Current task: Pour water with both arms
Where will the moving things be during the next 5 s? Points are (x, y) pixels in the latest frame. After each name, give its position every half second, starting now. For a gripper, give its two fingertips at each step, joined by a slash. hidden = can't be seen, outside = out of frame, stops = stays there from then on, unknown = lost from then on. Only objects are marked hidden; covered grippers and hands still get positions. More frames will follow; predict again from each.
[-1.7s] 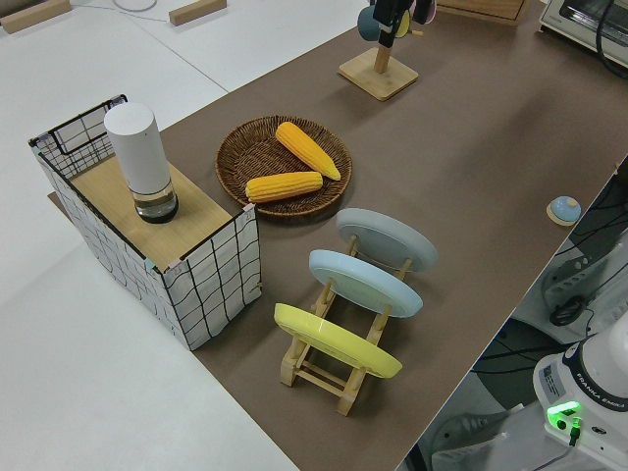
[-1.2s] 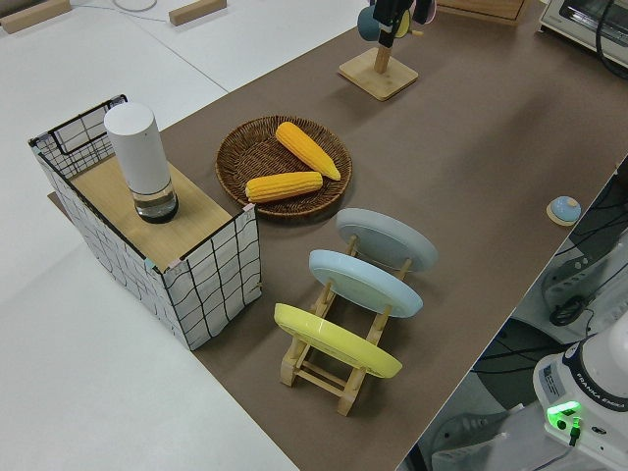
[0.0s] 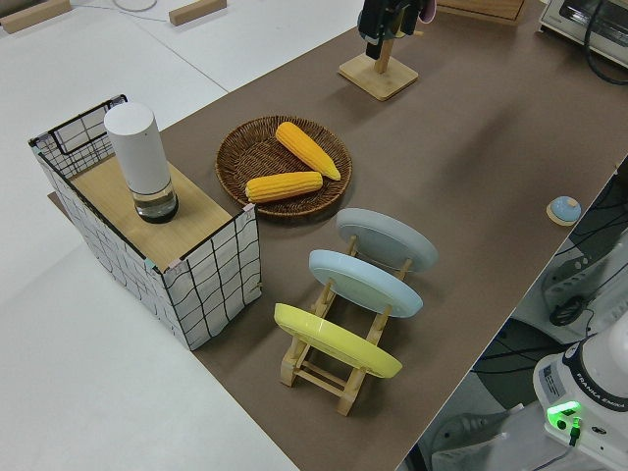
clear water bottle with white sleeve: (142, 162) (142, 162) (142, 162) (142, 162) (142, 162) (142, 162) (142, 162) (141, 161) (139, 160) (138, 155) (138, 132)
robot's left gripper: (405, 35)/(374, 56) (358, 68)/(319, 92) (298, 121)/(247, 148) (241, 128)/(187, 159) (190, 153)/(133, 189) (175, 141)/(124, 178) (171, 142)/(120, 175) (166, 143)/(116, 177) (156, 155)/(123, 178) (153, 152)/(120, 176) (157, 117)/(125, 144)
robot's right gripper: outside outside/(498, 1) (463, 6)/(454, 20) outside/(438, 12) outside/(430, 3) outside outside outside outside outside outside

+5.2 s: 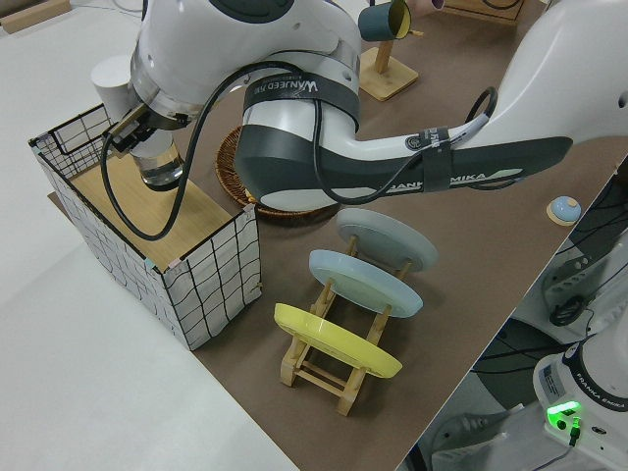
clear water bottle with white sleeve: (138, 123) (203, 66) (290, 50) (352, 56) (386, 65) (398, 73) (406, 79) (408, 81) (410, 83) stops
pink mug: (426, 0) hidden hidden (498, 30) (487, 50) (465, 88) (449, 112) (439, 125) (429, 138) (425, 143) (425, 143)
robot's left gripper: (165, 97)/(133, 124) (223, 61)/(195, 86) (301, 48)/(279, 70) (370, 50)/(352, 69) (396, 66)/(379, 85) (408, 74)/(392, 92) (412, 80)/(396, 98) (414, 83)/(398, 101) stops
robot's right gripper: outside outside outside outside (512, 38)/(511, 39) (476, 83)/(475, 83) (459, 113)/(458, 113) (448, 132)/(446, 133) (452, 136)/(434, 139) (476, 76)/(450, 77) outside

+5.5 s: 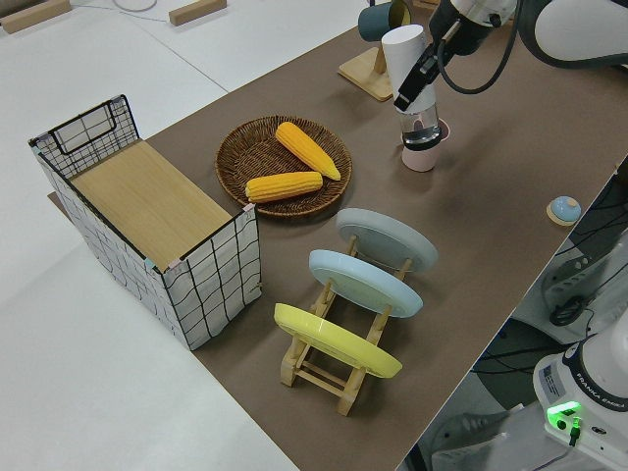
clear water bottle with white sleeve: (412, 87) (421, 90) (434, 95) (473, 105) (469, 121) (467, 126) (466, 132) (466, 138) (467, 143) (468, 141) (470, 139)
robot's left gripper: (418, 87)/(402, 105) (434, 93)/(417, 109) (460, 96)/(443, 112) (482, 107)/(464, 121) (476, 121)/(458, 135) (471, 126)/(454, 140) (481, 128)/(463, 141) (480, 139)/(462, 153) stops

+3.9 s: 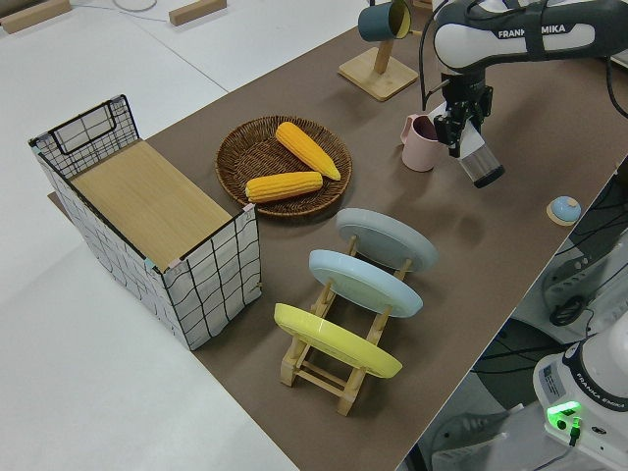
clear water bottle with white sleeve: (466, 143) (468, 141) (470, 139) (471, 136) (473, 131) (471, 128) (450, 130) (429, 131) (395, 117) (325, 64) (257, 78)
robot's left gripper: (474, 141)/(457, 155) (474, 140)/(457, 154) (477, 138)/(460, 152) (481, 134)/(464, 147) (483, 128)/(466, 141) (478, 123)/(461, 137) (470, 132)/(455, 147) (461, 134)/(447, 150) (402, 110)/(389, 129) (329, 58)/(311, 79) (262, 49)/(237, 69)

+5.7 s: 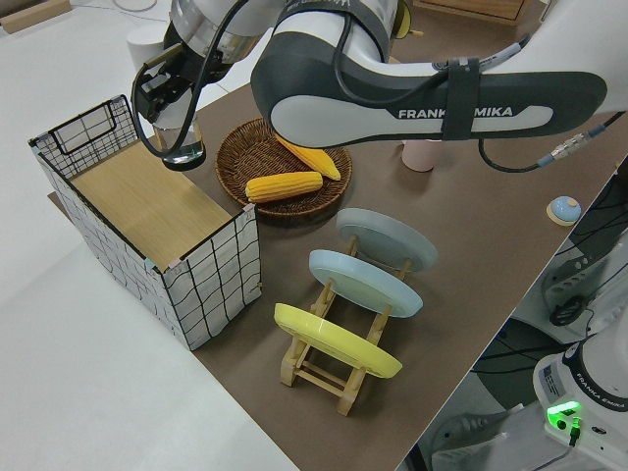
clear water bottle with white sleeve: (166, 97) (150, 124) (136, 149) (138, 153) (140, 158) (142, 162) stops
robot's left gripper: (183, 95)/(150, 114) (150, 121)/(115, 144) (152, 141)/(120, 164) (158, 151)/(125, 174) (158, 154)/(126, 177) (160, 147)/(111, 183) (180, 139)/(129, 176) (221, 138)/(173, 178) (286, 101)/(243, 134) (349, 58)/(316, 84) (384, 43)/(353, 64)

